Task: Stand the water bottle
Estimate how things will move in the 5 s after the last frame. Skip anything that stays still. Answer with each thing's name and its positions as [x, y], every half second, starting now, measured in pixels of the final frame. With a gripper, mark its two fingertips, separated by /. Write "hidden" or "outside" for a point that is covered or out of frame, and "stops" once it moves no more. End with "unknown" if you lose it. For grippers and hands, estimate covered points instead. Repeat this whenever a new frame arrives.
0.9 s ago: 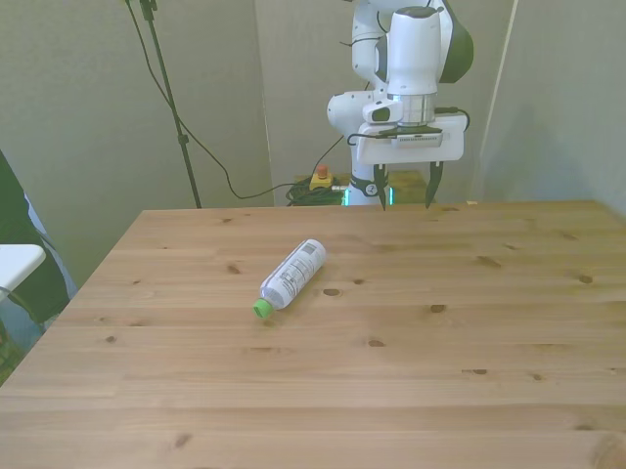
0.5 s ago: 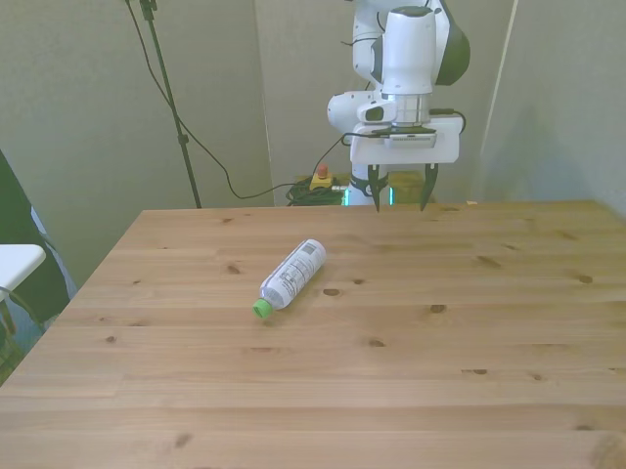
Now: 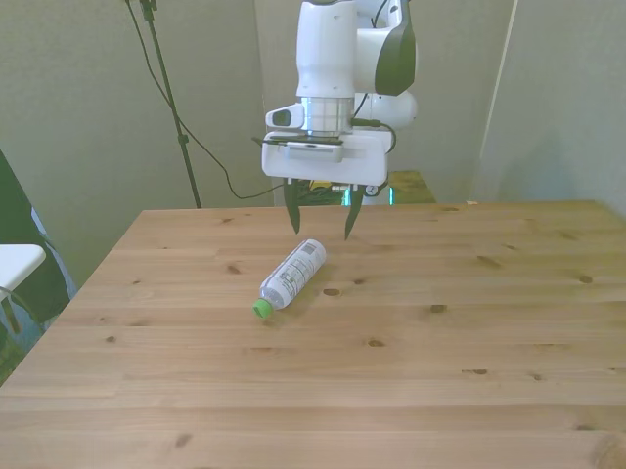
water bottle with green cap: [291, 276] [291, 276] [291, 276] [291, 276] [294, 277] [313, 281] [354, 252] [351, 249] [319, 284] [298, 330] [296, 358]
gripper: [303, 227]/[347, 232] [248, 262]/[290, 274] [246, 300]/[287, 315] [251, 309]/[291, 324] [263, 312]/[290, 322] [283, 314]/[295, 318] [321, 266]/[335, 268] [298, 222]/[309, 227] [271, 252]/[282, 258] [262, 287]/[273, 296] [268, 313]/[279, 325]

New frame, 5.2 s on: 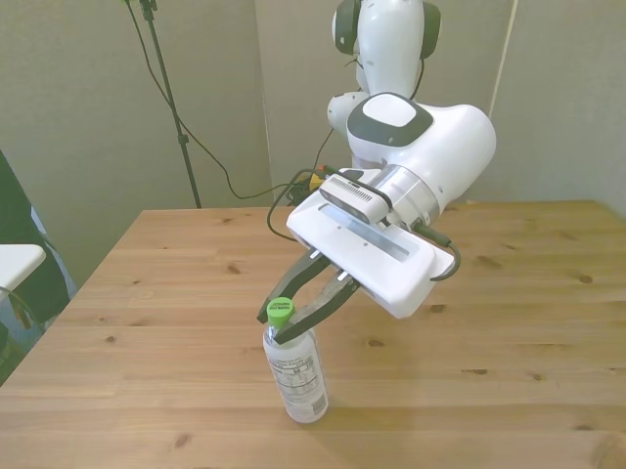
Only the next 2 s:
gripper: [274, 319]/[285, 331] [273, 320]/[284, 332] [273, 308]/[295, 333] [307, 233]/[351, 259] [338, 191]/[387, 205]

